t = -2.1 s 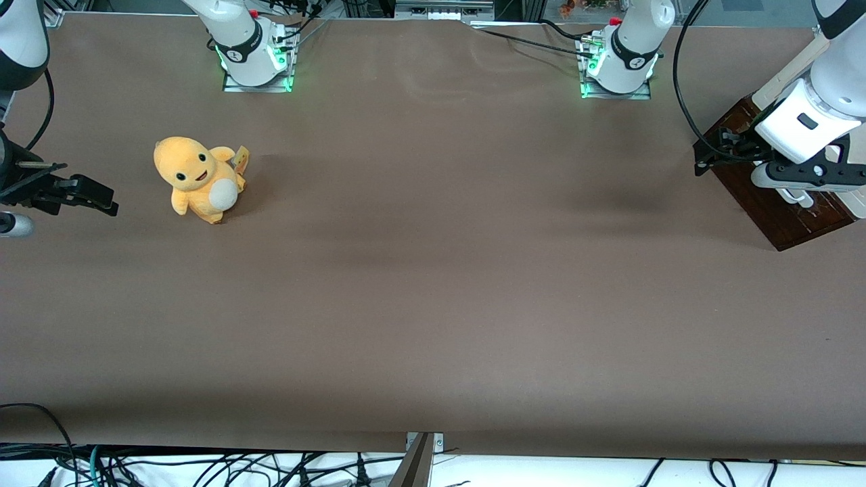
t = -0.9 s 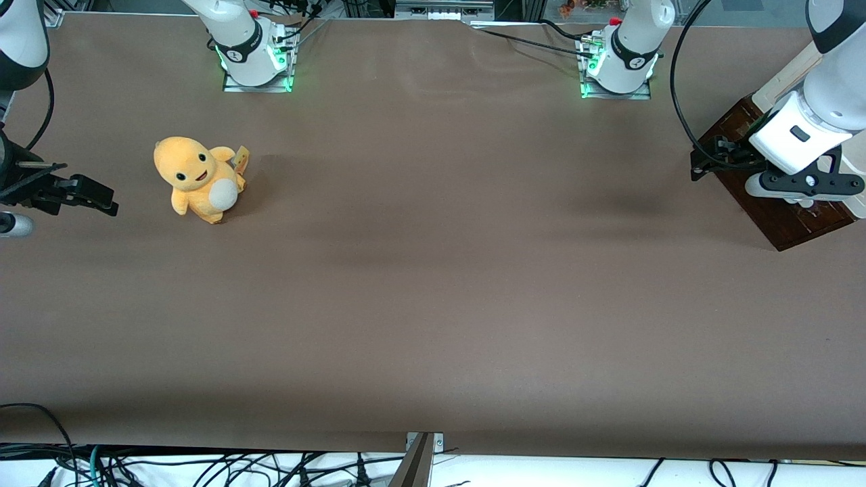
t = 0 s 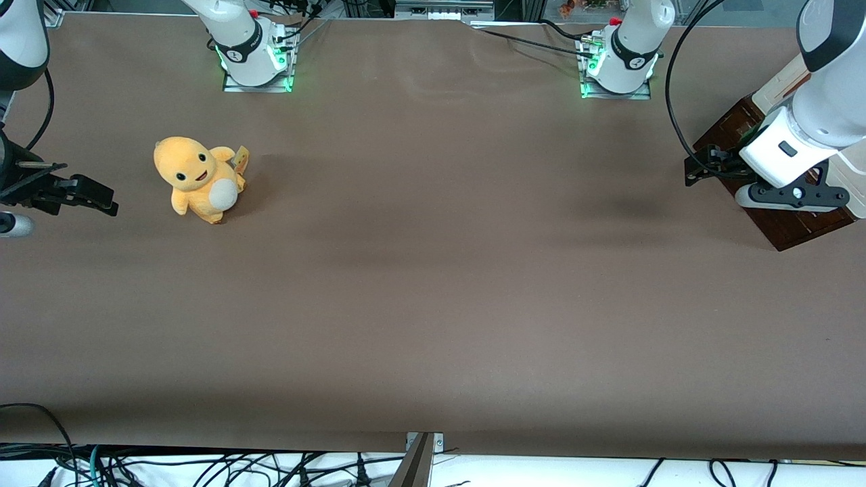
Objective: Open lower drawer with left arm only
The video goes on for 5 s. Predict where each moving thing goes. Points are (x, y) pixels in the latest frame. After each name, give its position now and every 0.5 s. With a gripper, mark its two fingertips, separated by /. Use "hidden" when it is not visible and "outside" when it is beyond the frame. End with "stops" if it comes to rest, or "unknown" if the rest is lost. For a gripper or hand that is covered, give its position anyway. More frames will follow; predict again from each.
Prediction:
gripper: (688, 182)/(740, 185) (691, 184)/(743, 184) (705, 167)/(762, 153) (696, 169)/(746, 153) (694, 173)/(725, 157) (733, 175)/(762, 159) (759, 173)/(783, 160) (768, 168)/(780, 161) (769, 168)/(775, 164) (769, 168)/(775, 164) (761, 172)/(767, 169)

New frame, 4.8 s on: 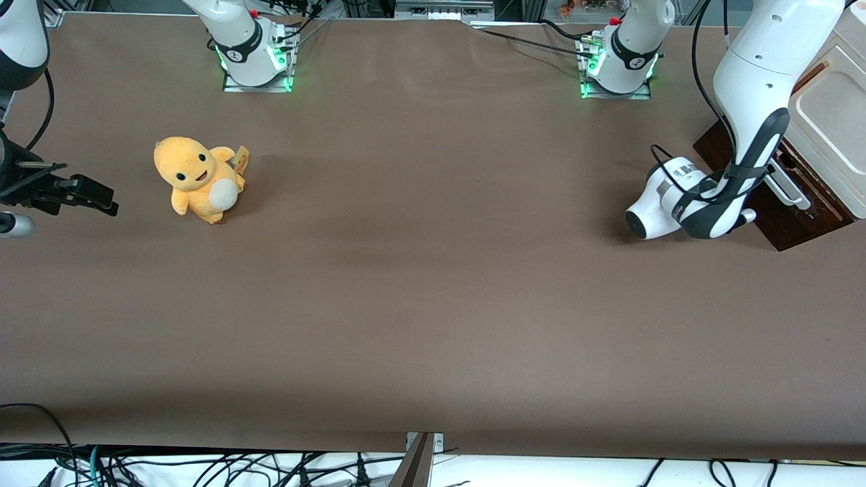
dark wooden drawer with white handle: (813, 161) (799, 167) (786, 173) (781, 175) (777, 177) stops
gripper: (766, 170)/(772, 166) (753, 176)/(759, 173) (738, 183)/(743, 179) (732, 186)/(737, 182) (725, 183)/(731, 179) (712, 188)/(734, 173) (686, 189)/(717, 171) (666, 190)/(706, 169) (661, 176)/(711, 164) (668, 168)/(721, 166) (697, 195)/(751, 197)

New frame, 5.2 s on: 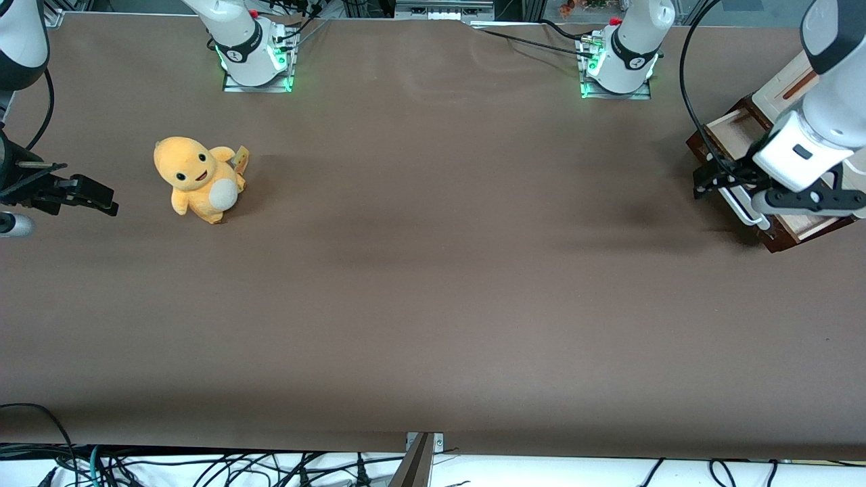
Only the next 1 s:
gripper: (697, 194)/(748, 196) (694, 175)/(746, 176) (694, 174)/(746, 176)

